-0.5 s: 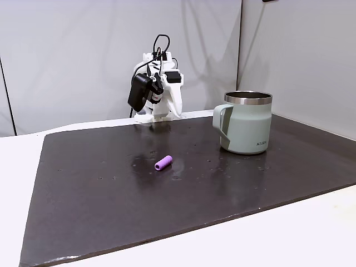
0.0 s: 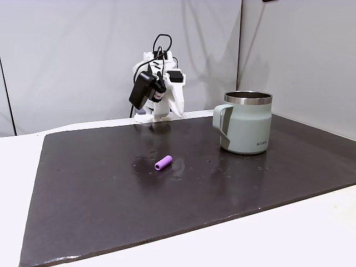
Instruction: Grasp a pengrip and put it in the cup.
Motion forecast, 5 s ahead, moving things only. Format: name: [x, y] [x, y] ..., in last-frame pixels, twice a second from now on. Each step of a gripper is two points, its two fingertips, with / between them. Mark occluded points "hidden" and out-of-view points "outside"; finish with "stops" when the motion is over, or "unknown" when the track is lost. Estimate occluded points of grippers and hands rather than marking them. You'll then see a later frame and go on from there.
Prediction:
purple pen grip: [164, 163] [164, 163] [164, 163] [164, 163] [164, 163] [163, 163] [162, 163] [162, 163] [171, 136] [197, 79] [238, 60]
white robot gripper: [180, 117]/[182, 115] [171, 103]/[173, 102] [161, 90]/[164, 89] [153, 117]/[170, 113] [145, 146]/[167, 145] [147, 157]/[164, 156] [150, 163]/[162, 162] [154, 169]/[160, 167] [163, 141]/[168, 139] [189, 83]/[195, 81] [232, 66]/[236, 62]

